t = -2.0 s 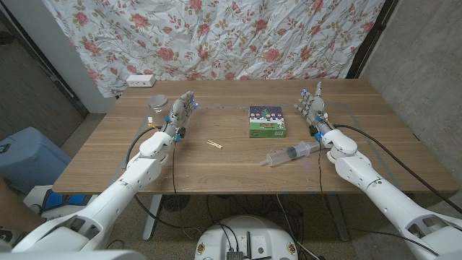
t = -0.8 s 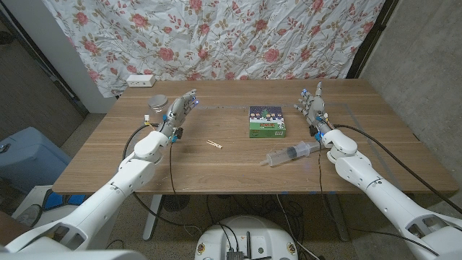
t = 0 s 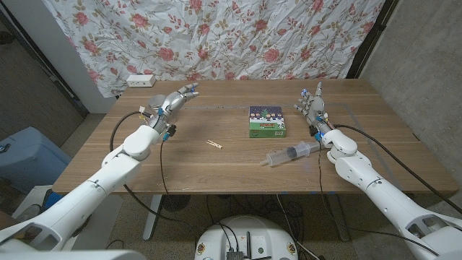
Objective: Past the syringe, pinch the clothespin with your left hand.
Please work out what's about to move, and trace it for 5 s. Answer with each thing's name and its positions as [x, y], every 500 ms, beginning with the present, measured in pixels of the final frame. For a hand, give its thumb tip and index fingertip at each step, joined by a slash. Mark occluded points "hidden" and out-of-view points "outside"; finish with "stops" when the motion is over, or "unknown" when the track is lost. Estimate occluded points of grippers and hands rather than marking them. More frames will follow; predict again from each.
left robot hand: [199, 94]/[197, 84] [199, 97]/[199, 83] [202, 103]/[204, 85] [203, 111]/[209, 91] [204, 120]/[214, 101] [203, 128]/[218, 110] [201, 135]/[219, 116] [201, 141]/[220, 123] [199, 146]/[218, 128] [200, 149]/[219, 131] [204, 149]/[218, 131]

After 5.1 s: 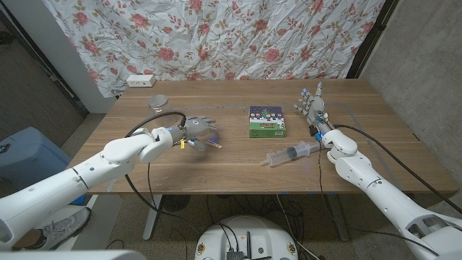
left robot hand: [204, 149]/[218, 131] [206, 150]/[219, 134] [206, 150]/[217, 136] [206, 150]/[216, 138] [206, 149]/[214, 139] stops

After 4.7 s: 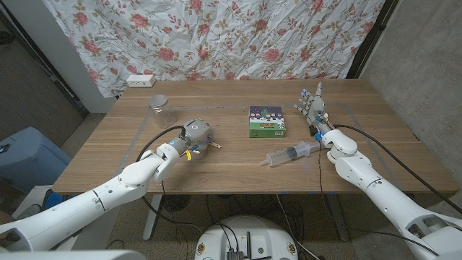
wooden clothespin: [214, 144] [215, 140] [214, 136] [212, 131] [212, 130] [213, 129] [213, 129] [214, 128] stops
left robot hand: [207, 144]/[212, 140] [207, 139]/[212, 136] [207, 135]/[211, 132] [206, 133]/[209, 129] [205, 132]/[209, 127] [205, 131]/[209, 127] [206, 133]/[209, 127] [207, 132]/[210, 127] [209, 131]/[212, 127] stops

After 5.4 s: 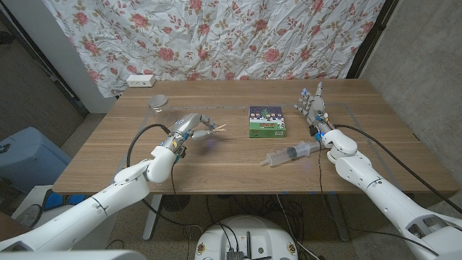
wooden clothespin: [218, 129] [218, 129] [218, 129] [218, 128] [218, 128] [217, 129] [218, 128] [217, 126] [216, 125] [216, 130] [208, 139]

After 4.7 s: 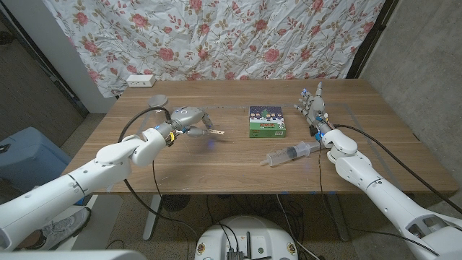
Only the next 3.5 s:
wooden clothespin: [216, 132] [204, 143] stops
left robot hand: [207, 133]/[211, 129] [204, 136]/[209, 132] [201, 139]/[205, 134] [200, 144]/[206, 132] [201, 145]/[208, 130] [203, 140]/[206, 124] [204, 133]/[204, 117] [204, 128]/[201, 113]

